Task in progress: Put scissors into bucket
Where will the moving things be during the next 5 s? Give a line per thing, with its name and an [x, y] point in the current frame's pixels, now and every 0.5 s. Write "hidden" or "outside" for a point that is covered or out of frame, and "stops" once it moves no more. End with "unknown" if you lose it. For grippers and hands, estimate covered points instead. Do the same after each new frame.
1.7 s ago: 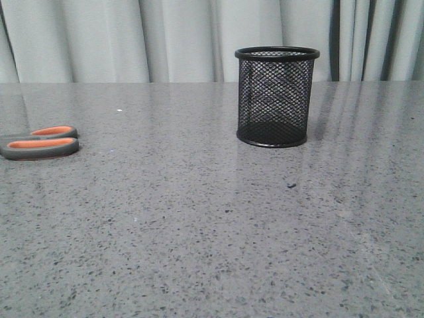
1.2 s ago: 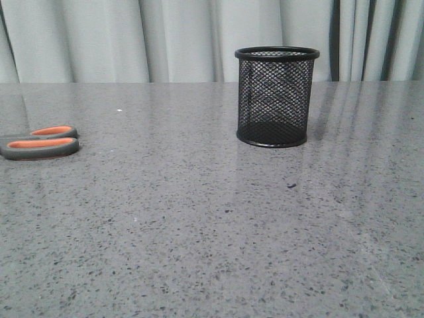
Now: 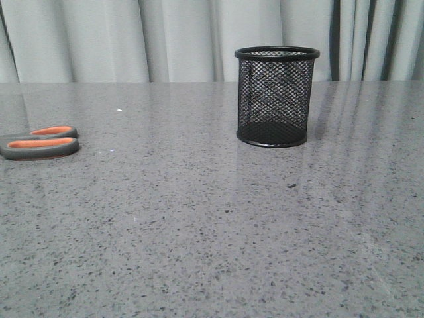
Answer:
grey and orange scissors: [36, 142] [36, 142] [36, 142] [36, 142] [36, 142] [36, 142] [36, 142] [36, 142] [36, 142] [38, 142] [38, 6]

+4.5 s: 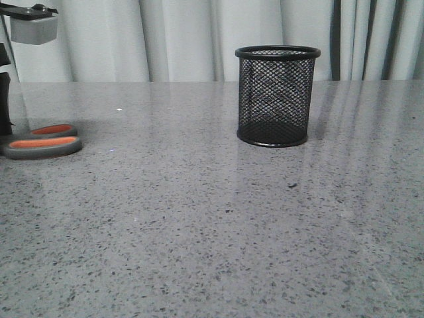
grey and orange scissors: [38, 142] [38, 6] hidden hidden hidden hidden [260, 13] [312, 25] [308, 38] [305, 49] [305, 52]

